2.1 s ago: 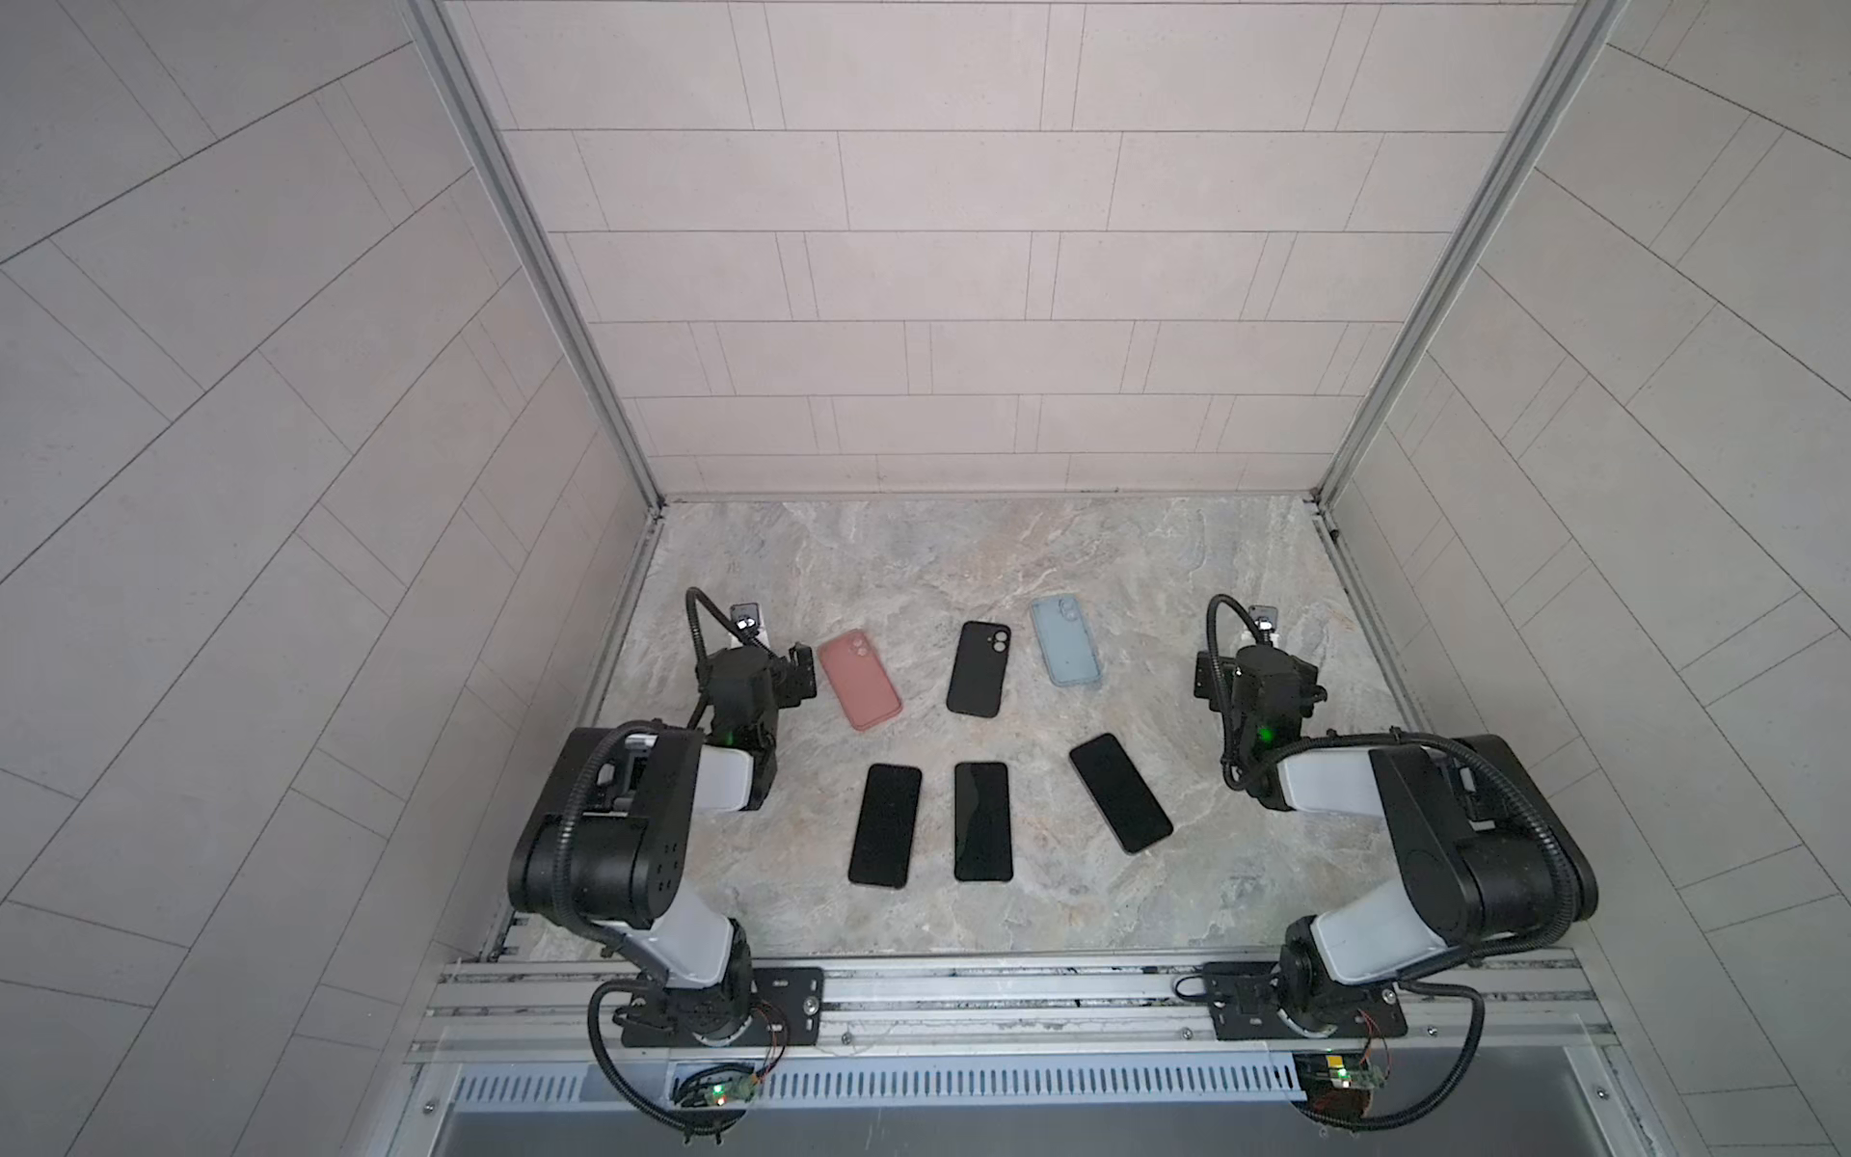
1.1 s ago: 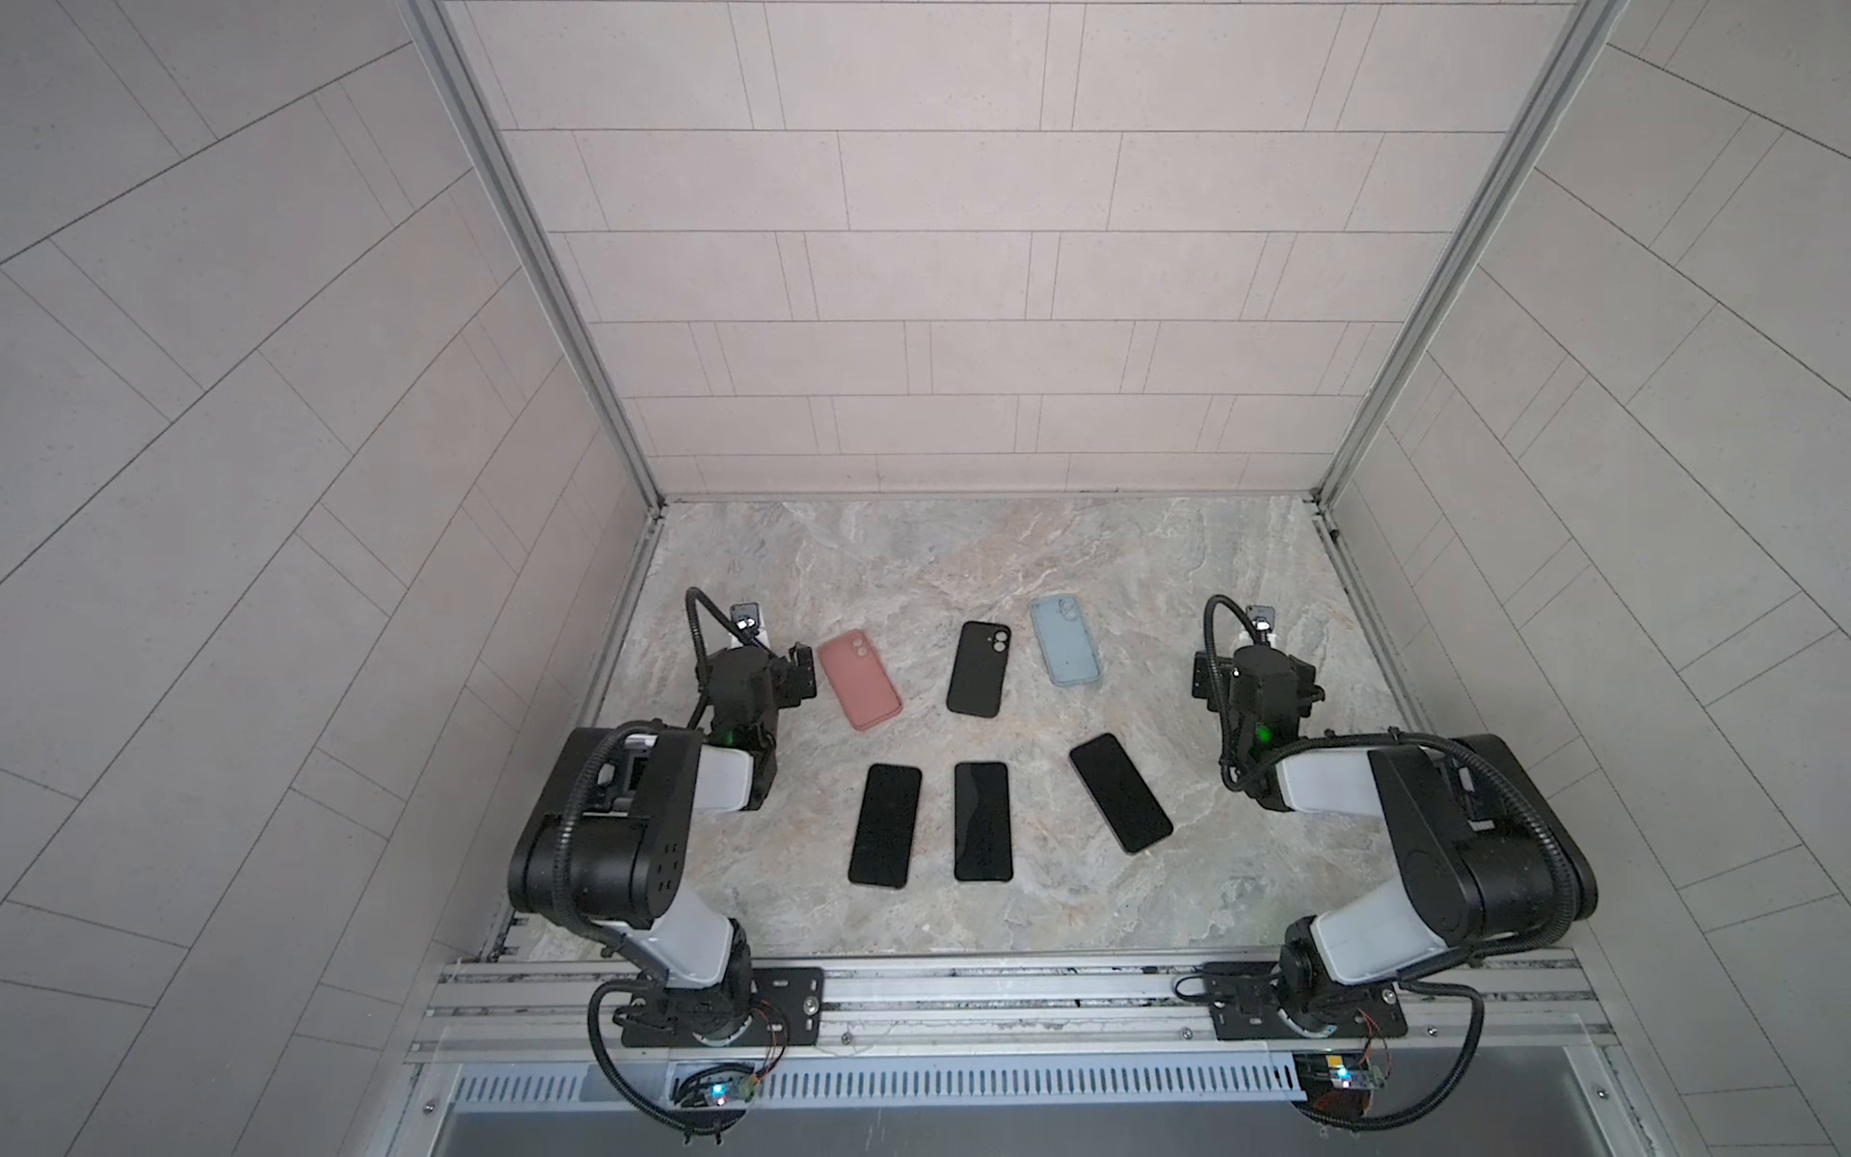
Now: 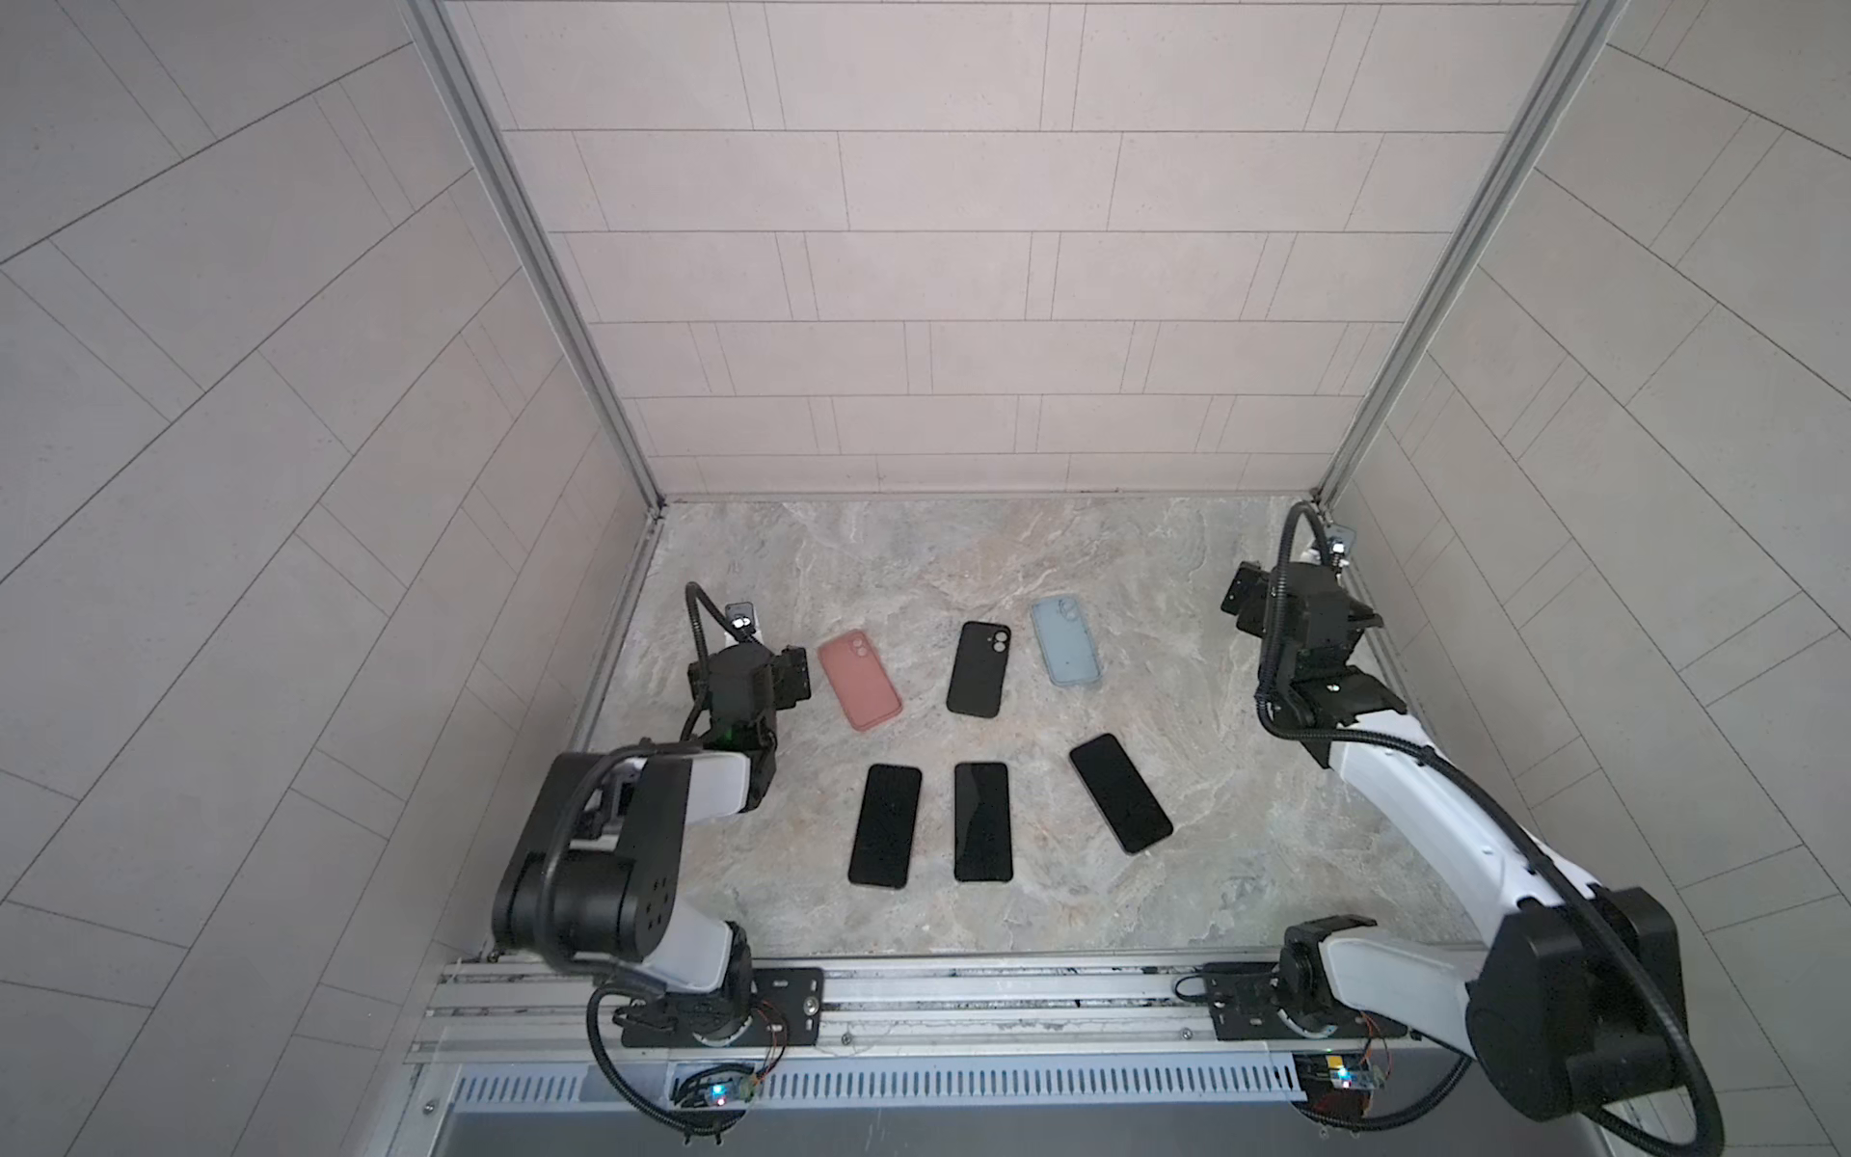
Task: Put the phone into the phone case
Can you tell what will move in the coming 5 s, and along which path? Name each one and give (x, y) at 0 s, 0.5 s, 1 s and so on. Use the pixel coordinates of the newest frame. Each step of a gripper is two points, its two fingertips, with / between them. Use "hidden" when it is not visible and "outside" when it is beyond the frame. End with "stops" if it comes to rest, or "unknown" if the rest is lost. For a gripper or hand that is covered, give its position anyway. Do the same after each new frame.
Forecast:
pink-backed phone: (885, 824) (885, 824) (885, 824) (885, 824) (885, 824) (885, 824) (885, 824) (887, 825) (901, 828) (933, 835) (965, 841)
black phone: (983, 821) (983, 821) (983, 821) (991, 814) (1040, 768) stops
left gripper: (795, 657)/(752, 657) (853, 613)/(804, 616) (833, 703)/(778, 709) (805, 727)/(721, 730) (810, 734)/(726, 737) (807, 733)/(723, 736) (792, 738)/(705, 744) (789, 740)/(702, 746) (789, 738)/(703, 744) (806, 719)/(723, 725) (822, 700)/(743, 706)
right gripper: (1238, 576)/(1290, 581) (1021, 729)/(1073, 723) (943, 839)/(1009, 827) (954, 834)/(1028, 822) (1004, 782)/(1074, 769) (971, 777)/(1045, 758) (870, 825)/(951, 820) (846, 831)/(932, 831) (858, 832)/(941, 833) (892, 825)/(974, 837) (927, 819)/(1006, 840)

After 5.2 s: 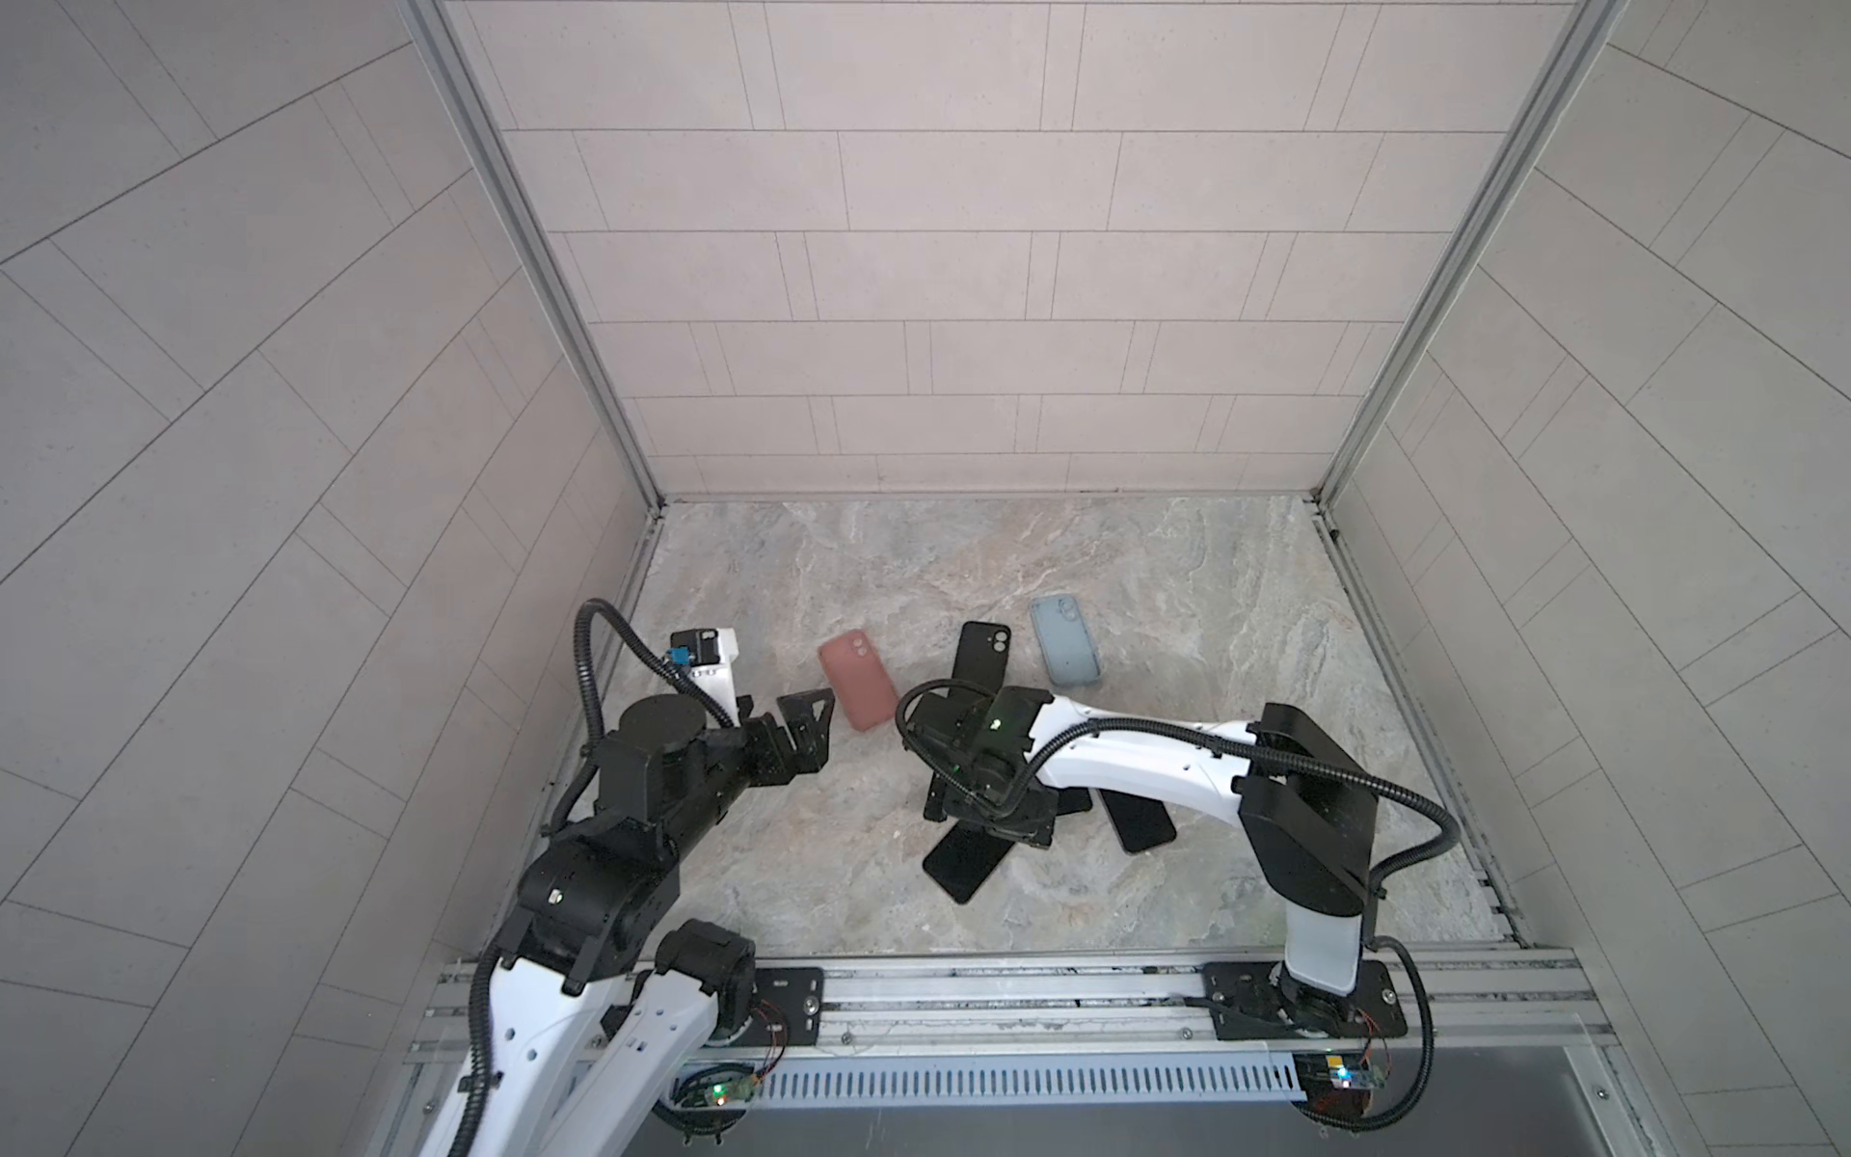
pink-backed phone: (980, 845) (973, 847) (954, 827) (950, 812) (945, 796) stops
left gripper: (830, 691)/(752, 697) (838, 701)/(762, 705) (842, 706)/(766, 709) (839, 708)/(763, 712) (836, 710)/(759, 714) (833, 712)/(755, 717) (852, 717)/(796, 707) (880, 718)/(854, 693) (898, 738)/(903, 713) (904, 755)/(927, 732) (904, 759)/(930, 736)
right gripper: (943, 816)/(1021, 842) (935, 814)/(1013, 844) (914, 807)/(992, 810) (910, 801)/(983, 791) (906, 795)/(975, 771) (902, 790)/(966, 752) (963, 782)/(1020, 743) (1007, 796)/(1034, 758) (1001, 823)/(1012, 786) (979, 824)/(999, 791) (960, 820)/(988, 788)

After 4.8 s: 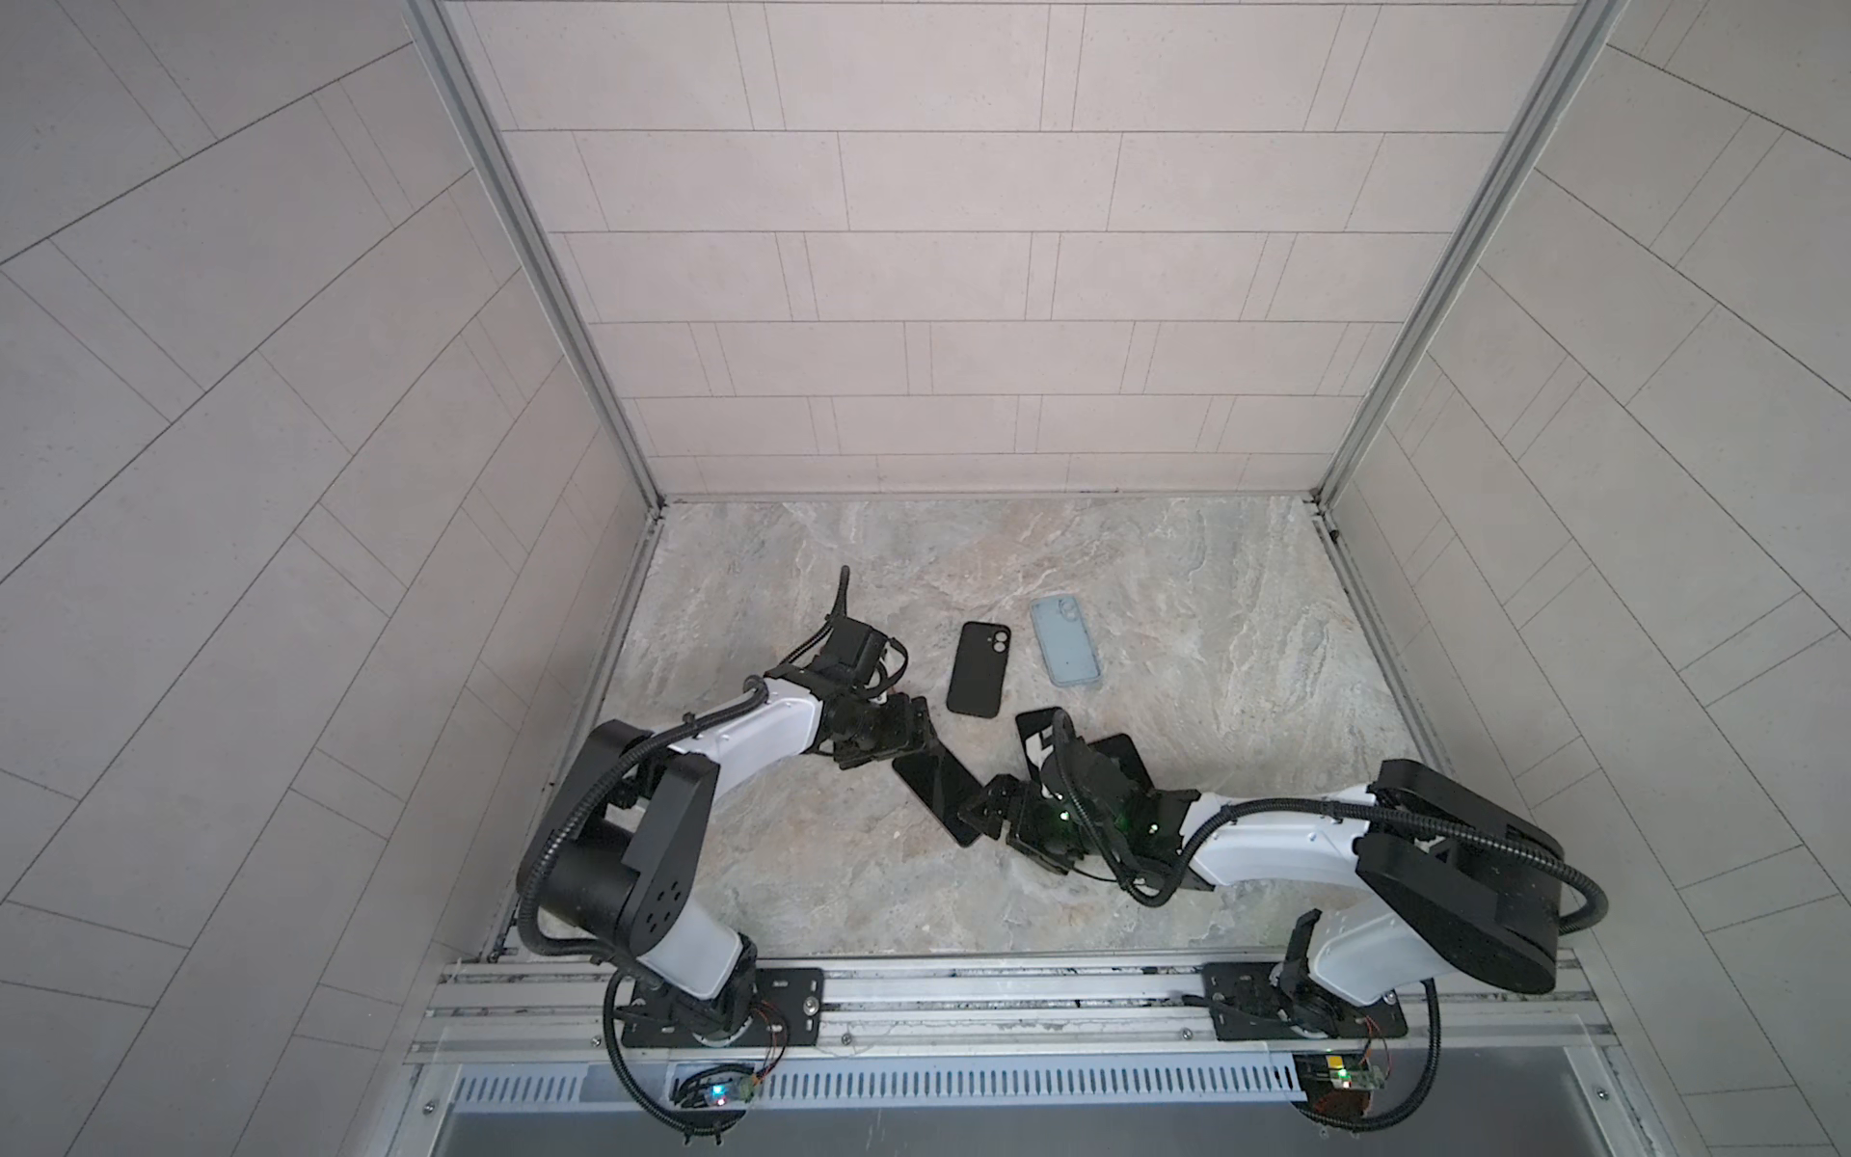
pink-backed phone: (946, 787) (946, 787) (949, 787) (952, 790) (952, 790) (964, 783) (1006, 765) (1074, 807) stops
left gripper: (905, 758)/(931, 735) (901, 761)/(927, 737) (893, 755)/(908, 727) (872, 729)/(852, 697) (851, 713)/(819, 697) (847, 702)/(803, 698) (898, 705)/(854, 695) (928, 689)/(882, 675) (940, 704)/(894, 686) (991, 766)/(949, 739) (1019, 819)/(998, 786)
right gripper: (966, 821)/(992, 790) (955, 817)/(977, 782) (961, 816)/(945, 765) (974, 840)/(922, 774) (973, 847)/(931, 782) (987, 846)/(954, 785) (1028, 818)/(1012, 768) (1050, 818)/(1060, 776) (1079, 818)/(1081, 772) (1094, 780)/(1097, 738) (1088, 764)/(1098, 724)

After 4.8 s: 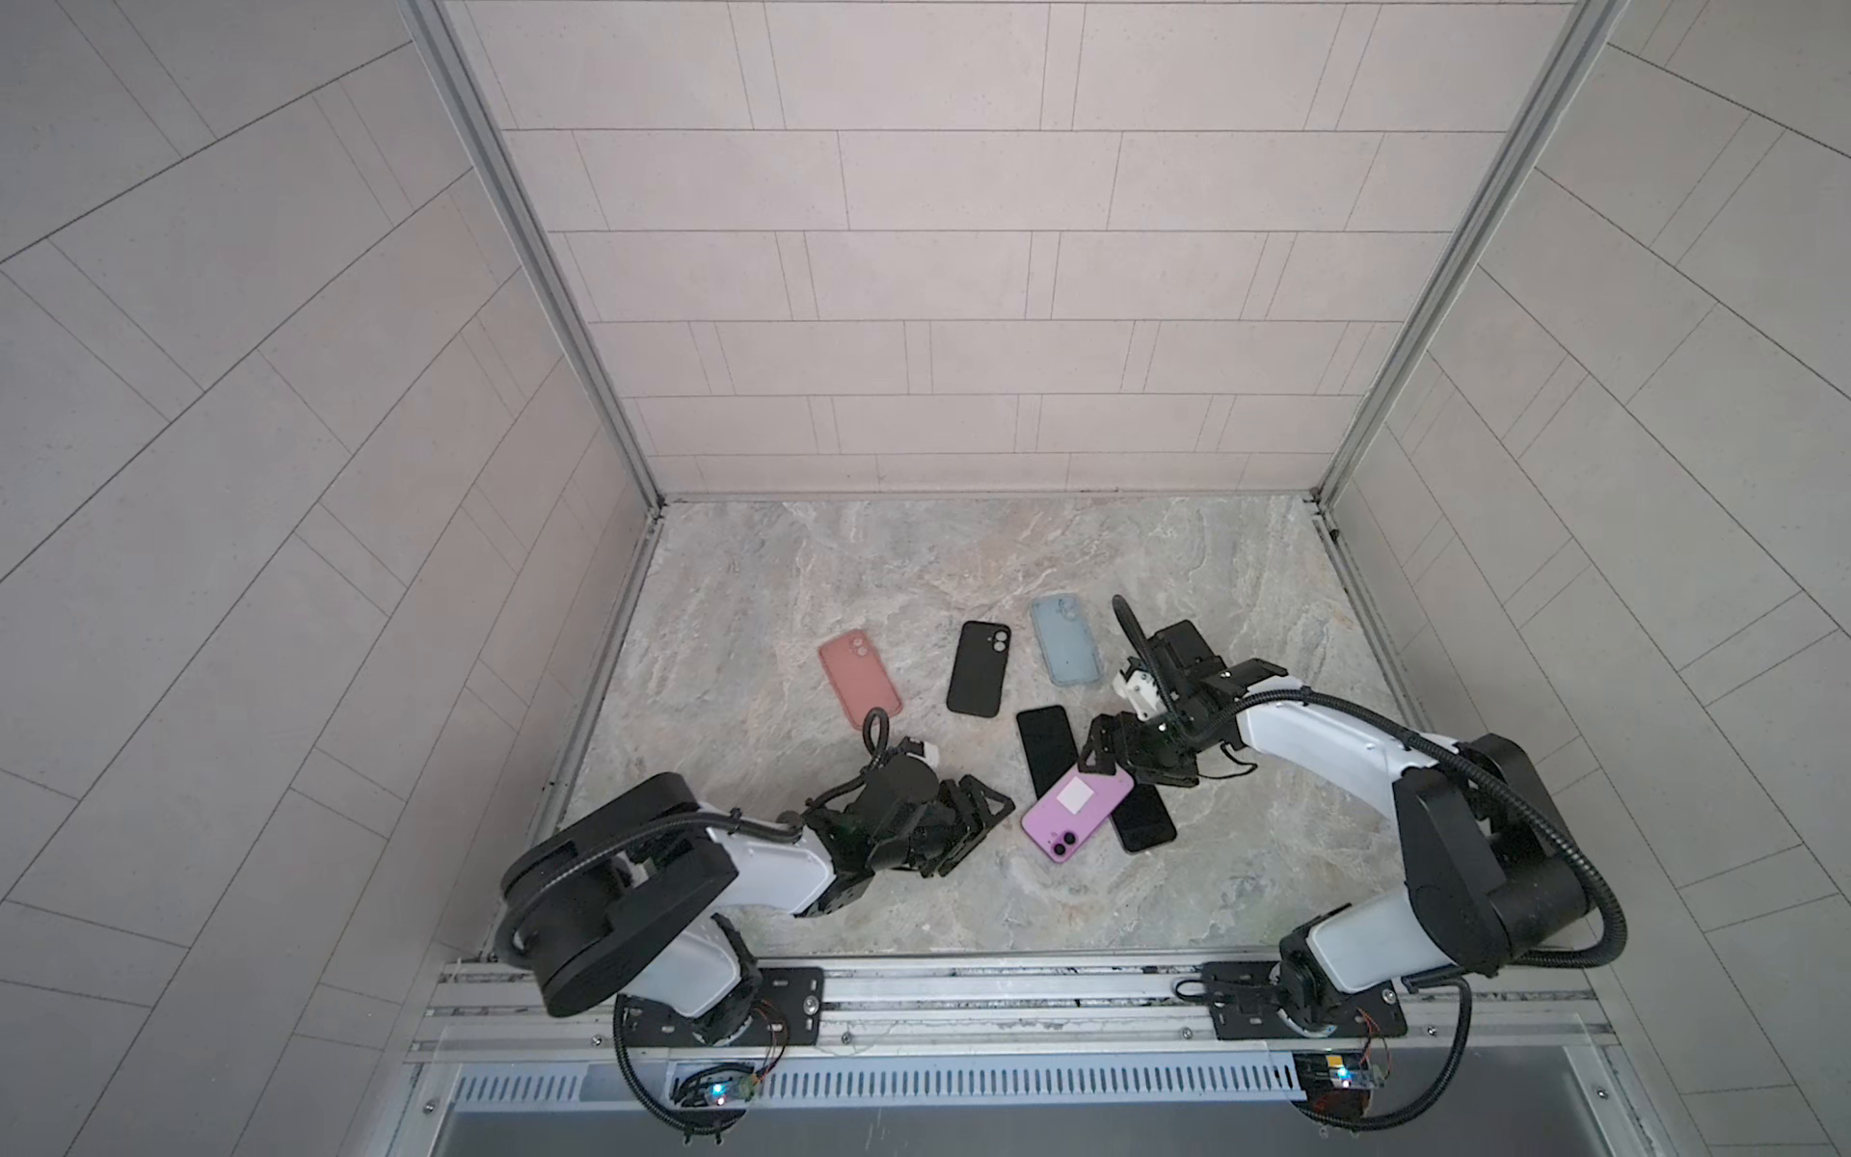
pink-backed phone: (1076, 807) (1076, 807) (1071, 810) (1064, 813) (1059, 801) (1024, 731) (978, 663) (969, 728) (994, 719) (1004, 709) (1001, 700)
left gripper: (1015, 804)/(975, 775) (1024, 842)/(1032, 801) (1029, 850)/(1043, 815) (1027, 848)/(1038, 824) (1022, 824)/(1031, 808) (994, 747)/(1002, 734) (951, 681)/(958, 669) (939, 737)/(948, 746) (958, 736)/(965, 748) stops
right gripper: (1090, 767)/(1099, 726) (1085, 761)/(1096, 720) (1083, 765)/(1096, 725) (1078, 773)/(1096, 732) (1081, 757)/(1107, 732) (1118, 682)/(1158, 724) (1124, 677)/(1174, 728) (1078, 666)/(1122, 690) (1048, 669)/(1095, 698) (1024, 668)/(1070, 697) (1032, 651)/(1047, 665)

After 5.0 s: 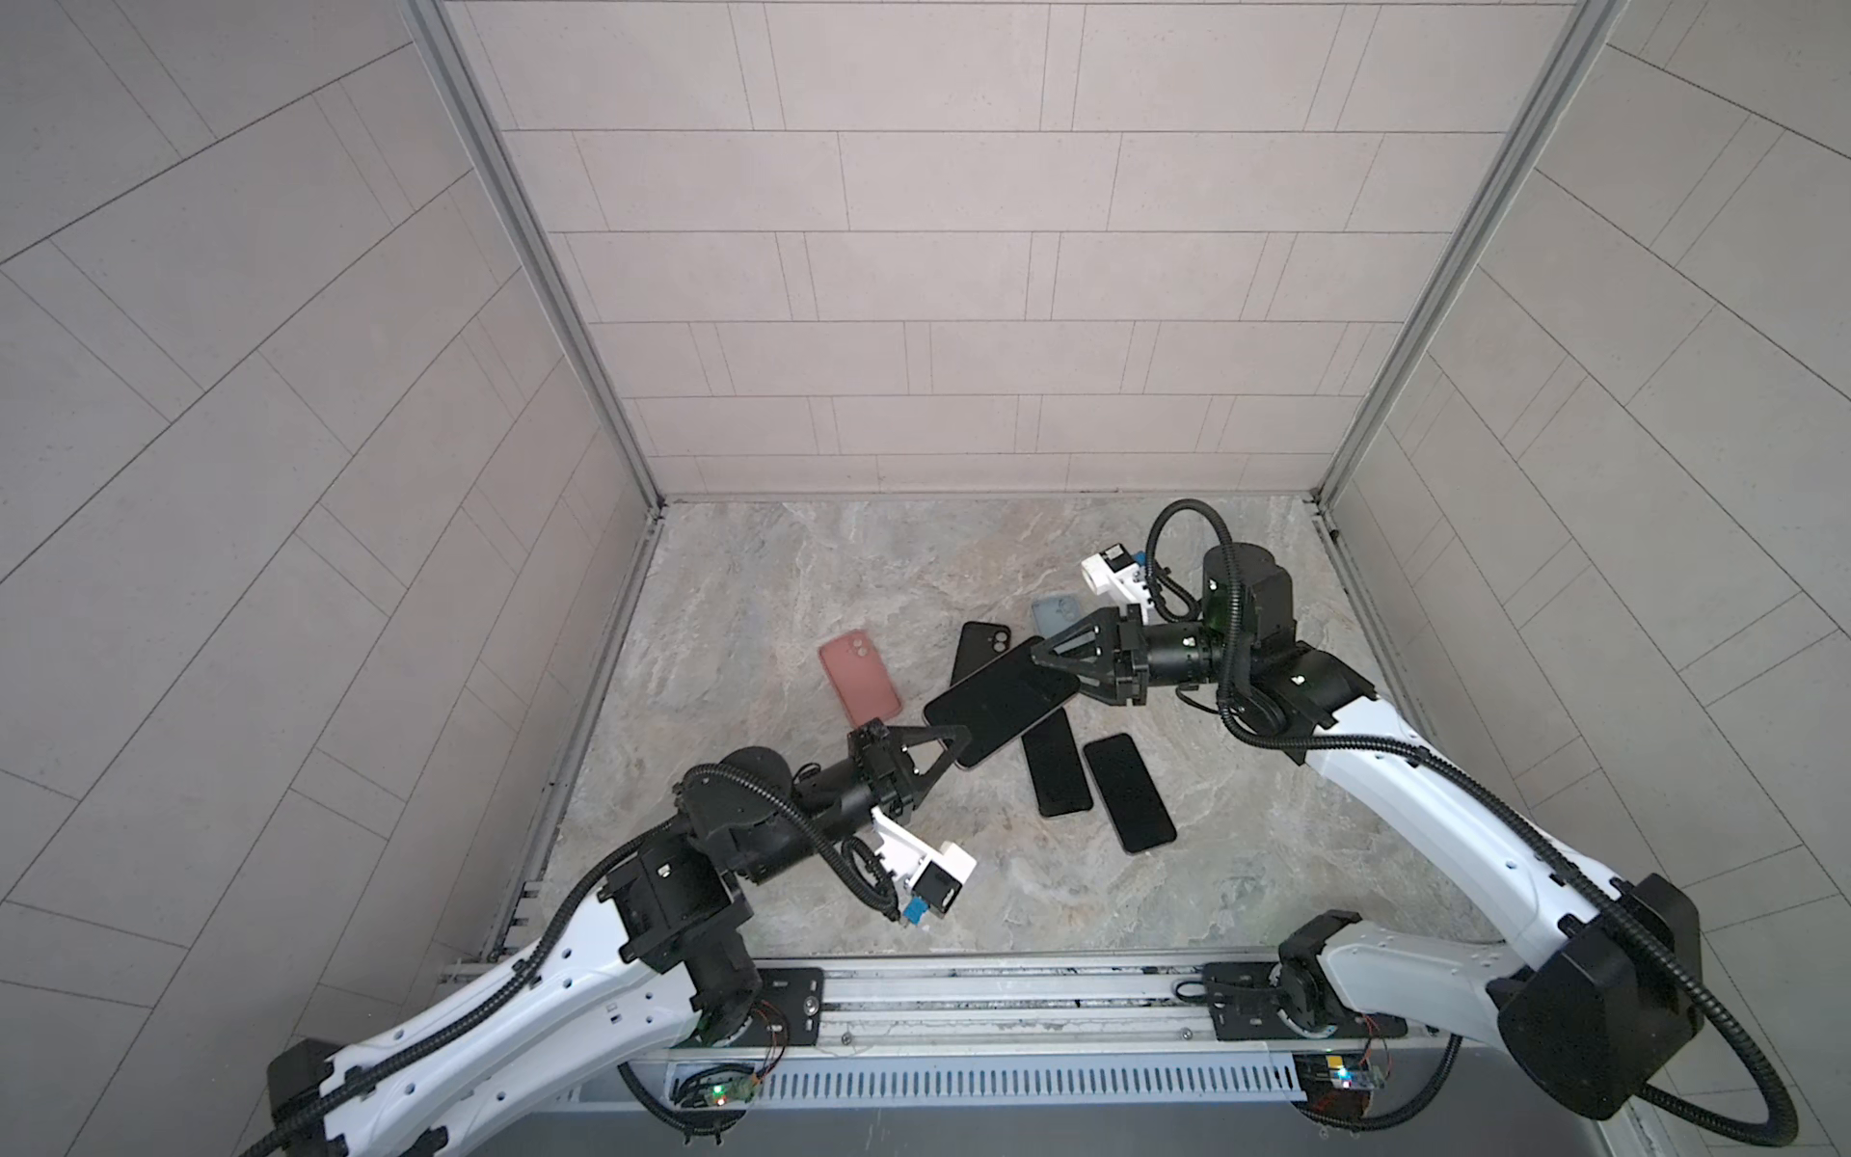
pink-backed phone: (1001, 700) (1005, 700) (1083, 681) (1116, 712) (1119, 725) (1119, 730) (1116, 736) (1100, 741) stops
left gripper: (957, 726)/(963, 740) (962, 721)/(968, 738) (917, 630)/(876, 640) (852, 600)/(805, 605) (844, 612)/(804, 612) (851, 629)/(818, 626) (856, 649)/(829, 643) (854, 683)/(826, 675) (862, 683)/(833, 677) (853, 686)/(824, 680) (847, 691)/(819, 686)
right gripper: (1032, 651)/(1047, 665) (1042, 653)/(1052, 665) (1113, 647)/(1122, 658) (1152, 682)/(1160, 694) (1156, 696)/(1165, 707) (1155, 701)/(1164, 713) (1150, 706)/(1159, 718) (1132, 710)/(1141, 722) stops

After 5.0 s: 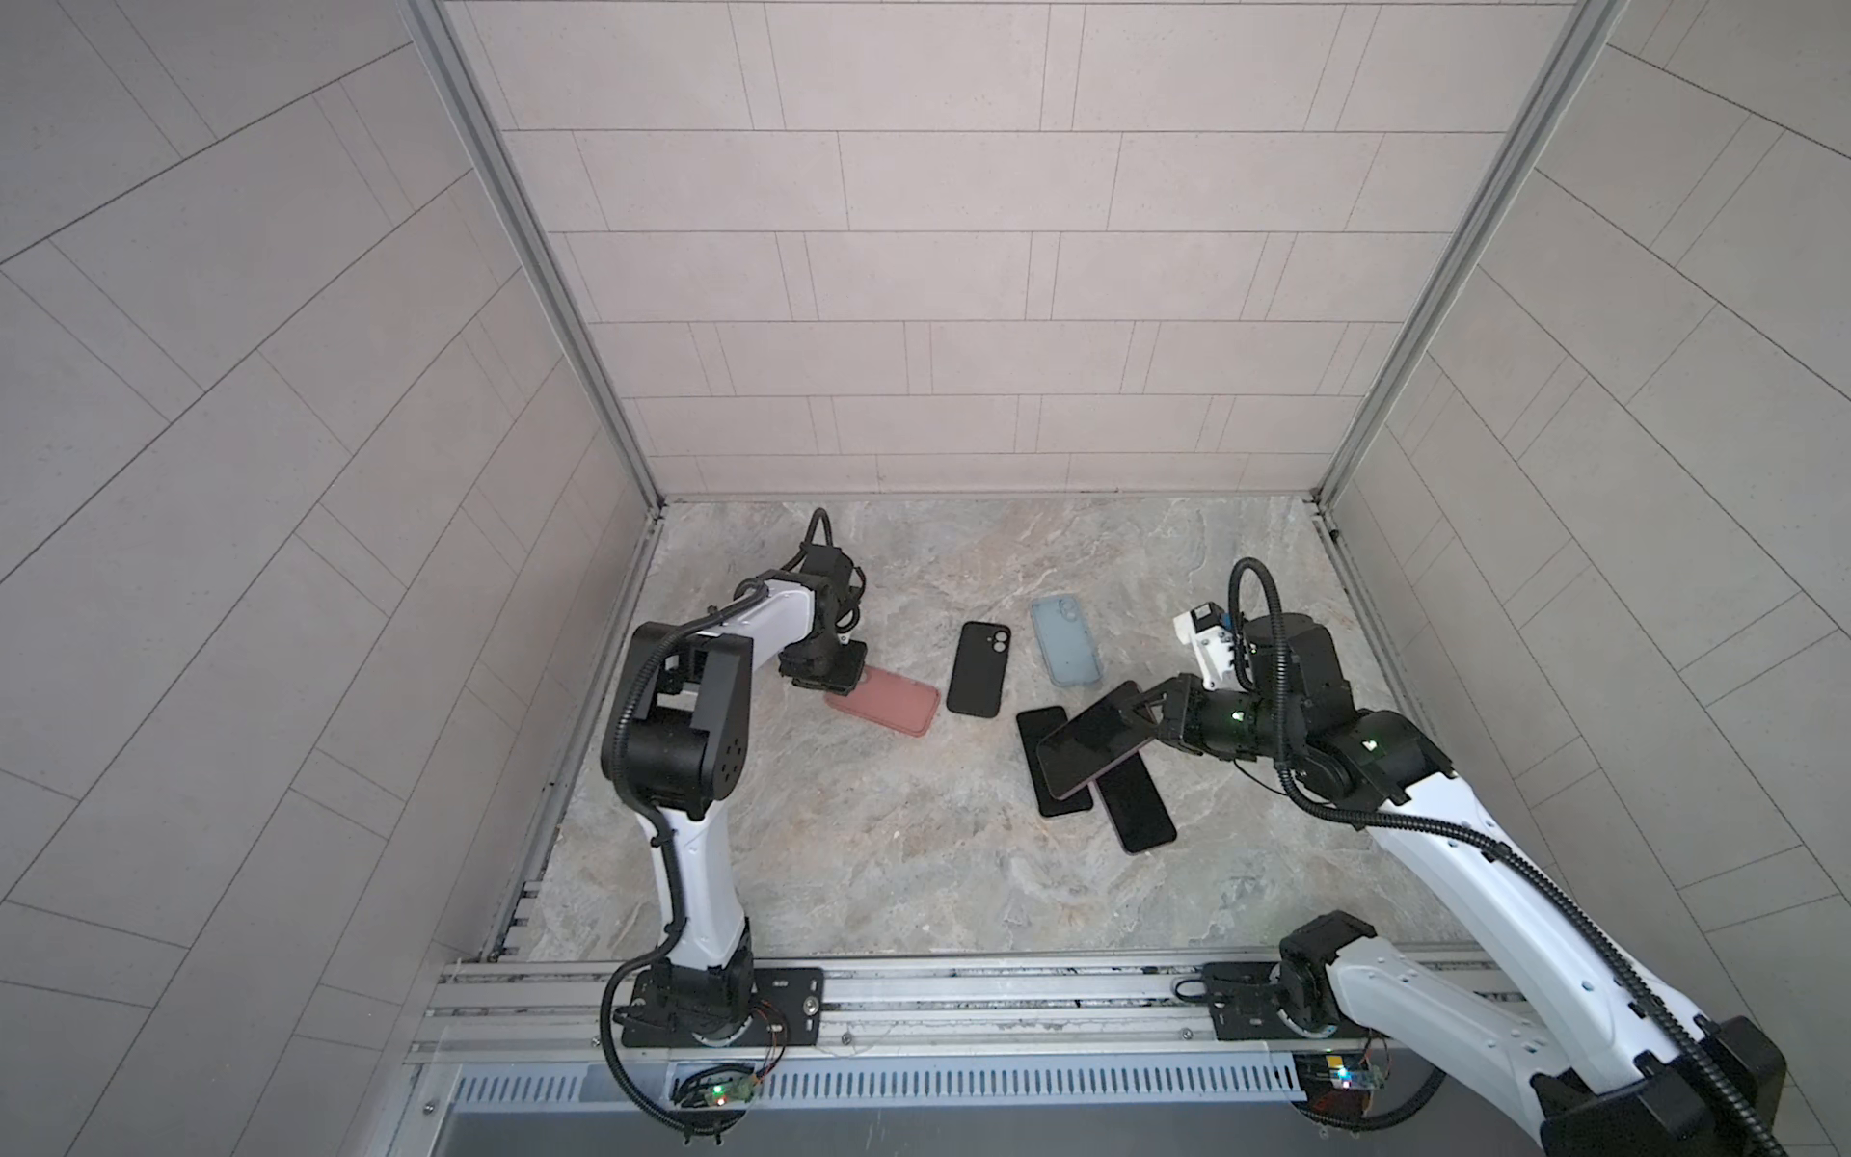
pink-backed phone: (1096, 738) (1100, 732) (1104, 727) (1087, 741) (1052, 767) (1012, 787) (986, 801) (957, 790) (975, 798) (985, 794) (995, 789)
pink phone case: (882, 697) (891, 721) (900, 746) (910, 771) (926, 797) (940, 819) (940, 819) (946, 819) (943, 819) (947, 812) (952, 805)
left gripper: (847, 691)/(819, 686) (856, 708)/(829, 701) (865, 724)/(839, 716) (871, 746)/(847, 740) (887, 766)/(867, 763) (902, 781)/(885, 784) (902, 793)/(888, 807) (911, 784)/(894, 807) stops
right gripper: (1128, 706)/(1137, 717) (1132, 701)/(1141, 712) (1136, 696)/(1144, 707) (1120, 713)/(1128, 725) (1087, 744)/(1094, 758) (1047, 769)/(1053, 784) (1021, 790)/(1027, 804) (998, 787)/(1004, 801) (1009, 793)/(1015, 807) (1016, 787)/(1022, 801) (1023, 781)/(1028, 796)

